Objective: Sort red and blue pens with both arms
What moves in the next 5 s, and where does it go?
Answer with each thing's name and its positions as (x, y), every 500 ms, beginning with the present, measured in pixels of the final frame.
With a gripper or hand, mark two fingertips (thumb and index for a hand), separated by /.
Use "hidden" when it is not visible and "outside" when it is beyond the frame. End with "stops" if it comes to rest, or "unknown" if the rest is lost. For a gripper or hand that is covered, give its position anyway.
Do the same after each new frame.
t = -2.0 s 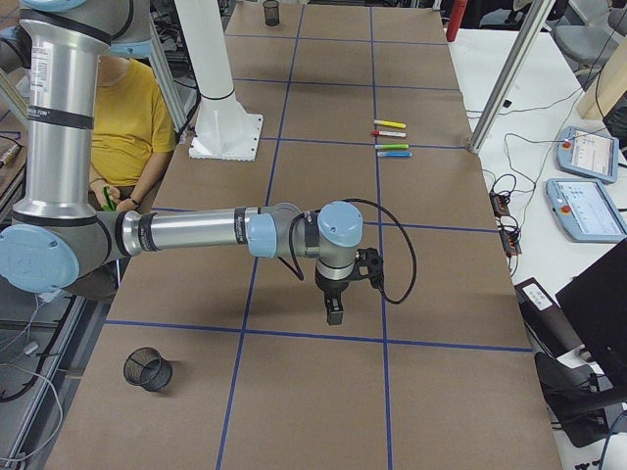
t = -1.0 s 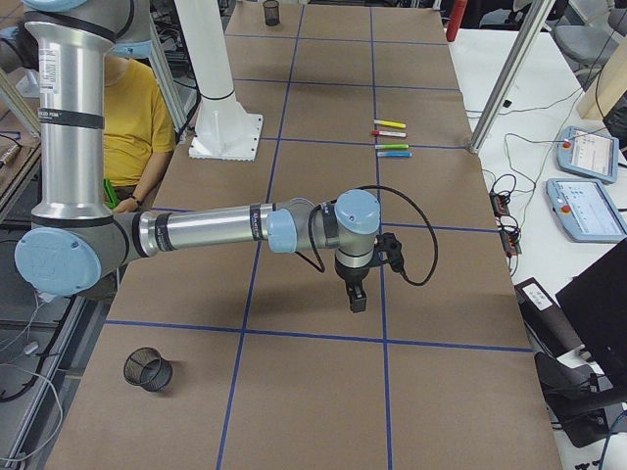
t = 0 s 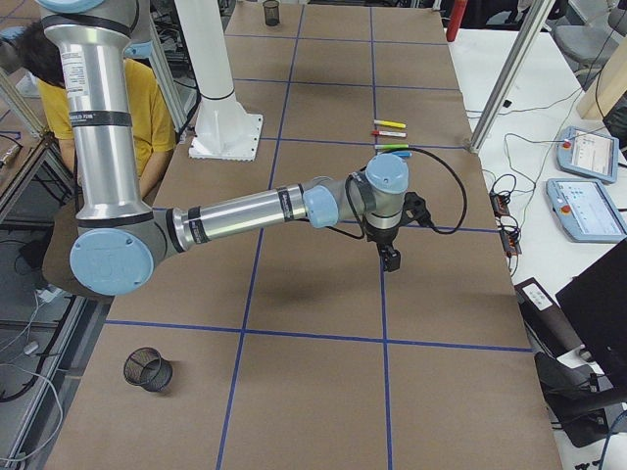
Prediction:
robot's left gripper: outside (371, 6)/(365, 12) (373, 39)/(368, 44) (371, 71)/(368, 79) (375, 96)/(377, 105) (381, 115)/(384, 126) (377, 119)/(376, 130) (374, 124)/(374, 133) (374, 125)/(373, 134) stops
robot's right gripper: (372, 242)/(387, 268) (381, 206)/(396, 230) (384, 177)/(391, 199) (385, 169)/(388, 190) stops

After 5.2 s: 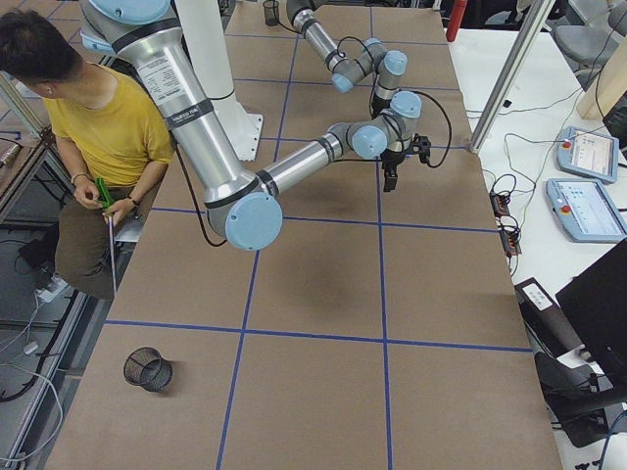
hand on the left: (98, 196)/(100, 206) (90, 188)/(90, 197) (82, 180)/(81, 188) (79, 174)/(76, 181) (81, 169)/(75, 177) (83, 165)/(73, 175) (84, 162)/(72, 173) (85, 162)/(69, 172) (84, 176)/(58, 177) stops
robot's left gripper: (372, 129)/(371, 135) (373, 129)/(372, 135) (373, 130)/(373, 135) (373, 132)/(372, 134) (373, 127)/(372, 129) (359, 104)/(359, 106) (338, 58)/(336, 61) (323, 16)/(320, 18) outside outside outside

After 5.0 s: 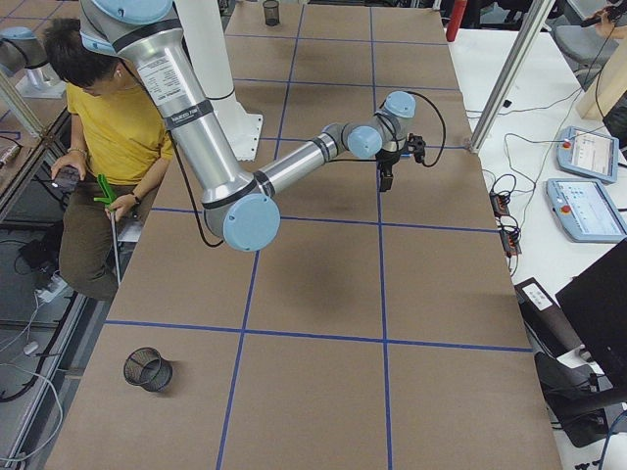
hand on the left: (83, 178)/(53, 178) (83, 178)/(52, 178) (82, 178)/(51, 178) (82, 175)/(51, 175) (83, 163)/(52, 162) (82, 159)/(51, 156) (82, 159)/(55, 157) (84, 159)/(64, 161) (85, 160)/(72, 165) (81, 173)/(70, 181) (77, 183)/(68, 193)

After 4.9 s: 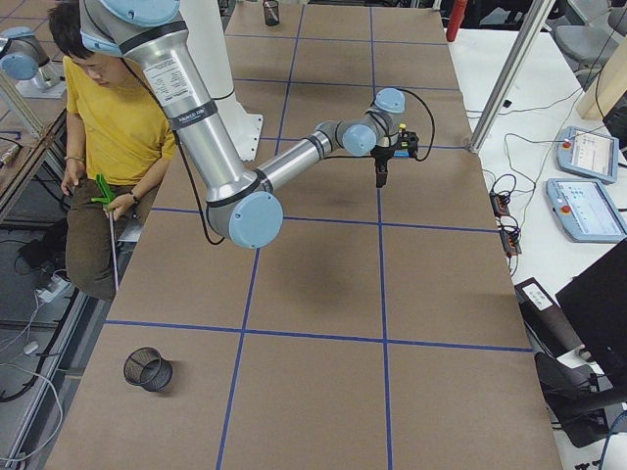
hand on the left: (77, 183)/(69, 194) (74, 182)/(66, 191) (70, 181)/(63, 188) (84, 193)/(84, 199) (102, 207)/(110, 213) (110, 195)/(112, 204) (110, 190)/(112, 200) (106, 192)/(112, 202) (106, 188)/(112, 197) stops
robot's right gripper: (378, 167)/(379, 187) (384, 151)/(382, 170) (384, 143)/(380, 159) (384, 146)/(381, 158) (384, 149)/(382, 159) (380, 150)/(379, 157) (380, 151)/(379, 157) stops

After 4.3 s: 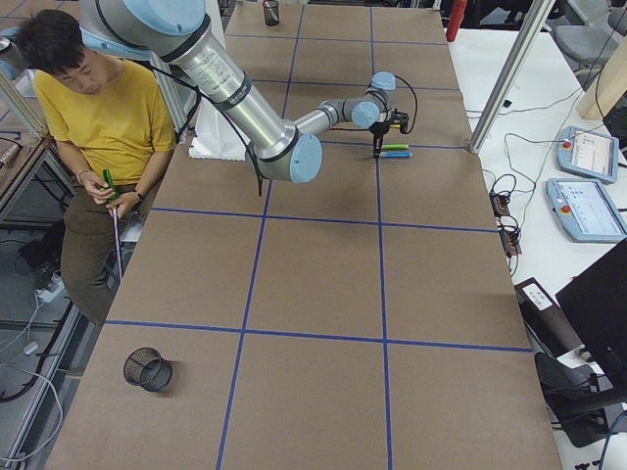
blue marker: (394, 154) (394, 155) (395, 156) (396, 155) (399, 153) (399, 153) (382, 173) (365, 194) (330, 224) (286, 260) (242, 296)
hand on the left: (107, 185)/(113, 194) (106, 186)/(112, 195) (106, 187)/(111, 195) (104, 165)/(103, 173) (100, 127)/(90, 130) (96, 92)/(78, 93) (98, 93)/(78, 94) (100, 95)/(78, 95) (98, 95)/(78, 93) (95, 95)/(78, 91) (91, 95)/(77, 88)
robot's right gripper: (377, 153)/(376, 157) (377, 154)/(377, 159) (378, 155)/(378, 159) (379, 156)/(379, 158) (384, 150)/(384, 153) (382, 152)/(383, 156) (372, 162)/(373, 166) (345, 191)/(347, 195) (314, 230)/(316, 235) (261, 268)/(263, 273) (211, 302)/(214, 307)

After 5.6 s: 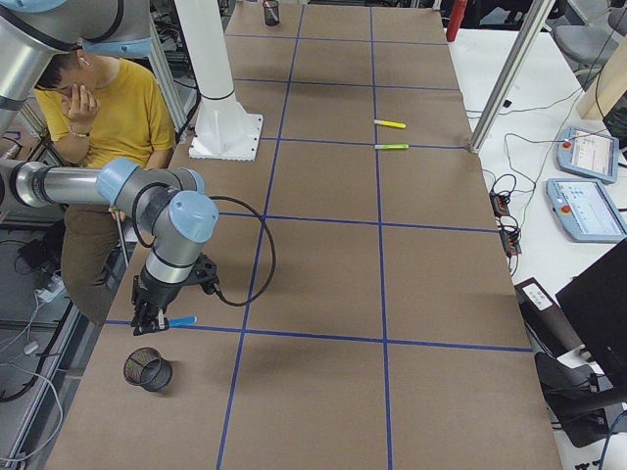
blue marker: (177, 322) (160, 335) (143, 347) (125, 359) (130, 363) (134, 366) (136, 371) (138, 370) stops
robot's right gripper: (139, 326)/(141, 332) (88, 330)/(89, 337) (83, 351)/(83, 359) (84, 362)/(85, 369) (89, 368)/(90, 375) (93, 370)/(94, 377) (94, 368)/(94, 376) (95, 358)/(97, 385) (116, 353)/(123, 391) (180, 344)/(190, 381) (255, 319)/(267, 356)

